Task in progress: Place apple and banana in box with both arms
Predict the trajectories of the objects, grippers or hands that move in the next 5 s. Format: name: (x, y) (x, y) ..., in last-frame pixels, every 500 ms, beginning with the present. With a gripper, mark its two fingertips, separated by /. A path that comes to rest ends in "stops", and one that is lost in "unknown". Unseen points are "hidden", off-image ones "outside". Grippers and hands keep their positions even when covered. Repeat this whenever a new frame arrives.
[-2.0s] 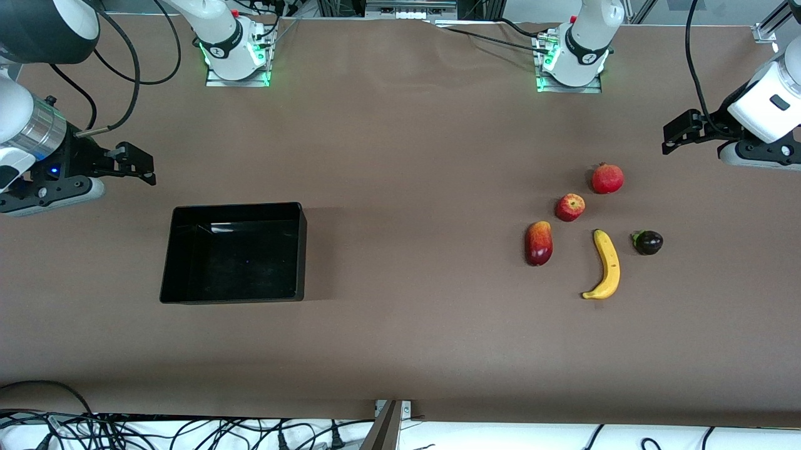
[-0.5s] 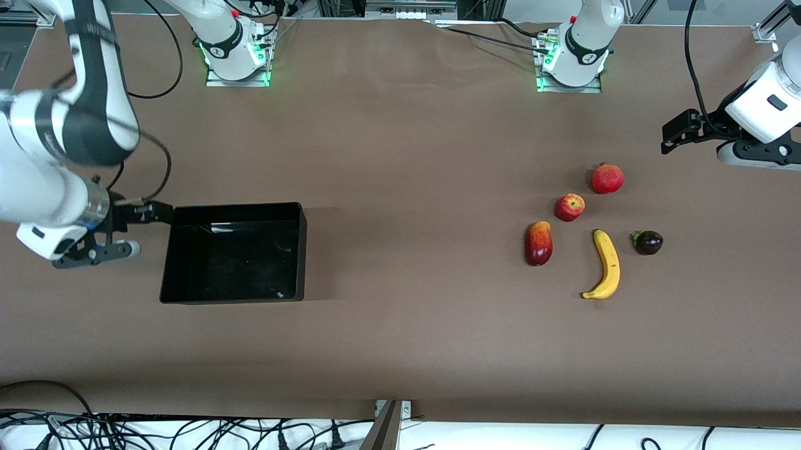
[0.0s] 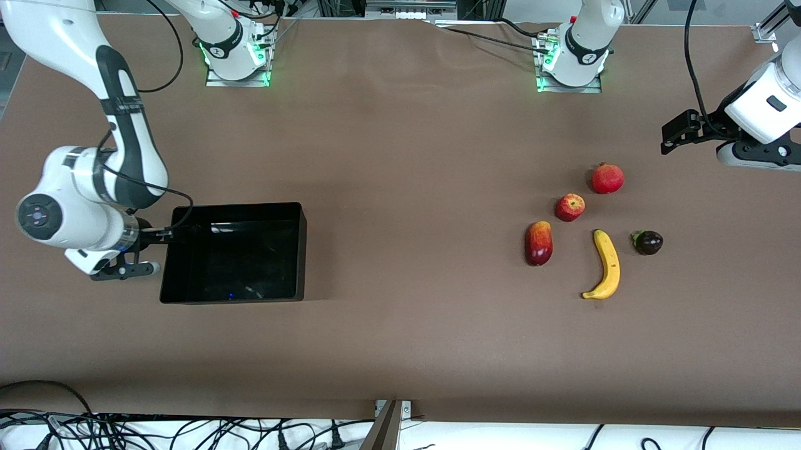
black box: (234, 252) (260, 251) (286, 249) (325, 246) (429, 236) (469, 229) stops
robot's right gripper: (148, 242)/(183, 238) (169, 236)/(189, 234) (185, 239)/(186, 239) (253, 233)/(255, 233) (366, 211)/(367, 211) (407, 204)/(408, 204) (398, 212)/(412, 212) (306, 221)/(347, 222) (183, 204)/(228, 203) (131, 192)/(177, 190) (111, 173)/(157, 170)

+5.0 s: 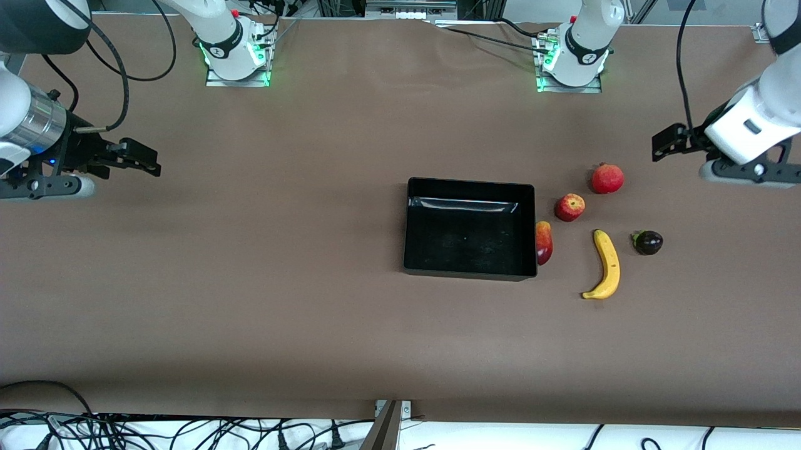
robot's left gripper: (655, 158)/(704, 162) (649, 175)/(696, 178) (634, 188)/(679, 191) (581, 229)/(618, 232) (564, 214)/(597, 216) (555, 205)/(587, 207) (560, 209)/(585, 211) (547, 210)/(576, 210) (500, 210)/(526, 206) (488, 212)/(512, 209) (485, 215)/(519, 211)

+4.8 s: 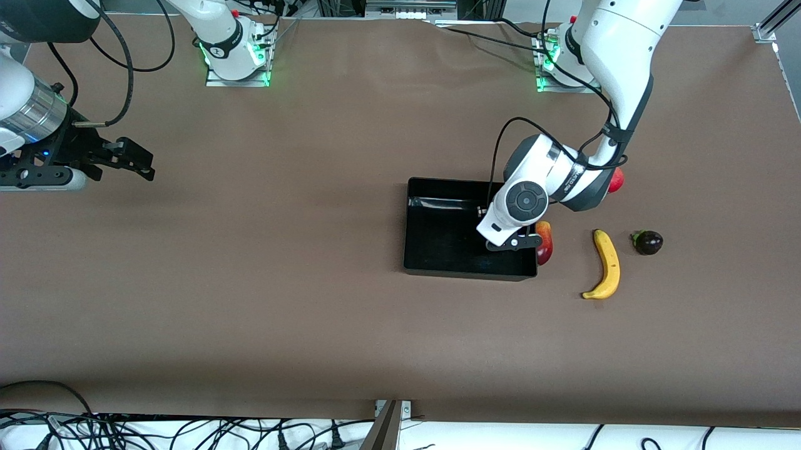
yellow banana: (606, 265) (606, 265) (606, 265) (604, 263) (603, 261) (576, 254) (521, 241) (465, 227) (458, 231) stops
robot's left gripper: (486, 213)/(515, 209) (501, 220)/(538, 214) (596, 254)/(635, 258) (591, 271)/(625, 278) (602, 272)/(615, 275) (583, 262)/(596, 265) (496, 237)/(509, 237) (460, 230)/(472, 230) (455, 234)/(472, 233) (478, 246)/(516, 242) (574, 205)/(622, 205)

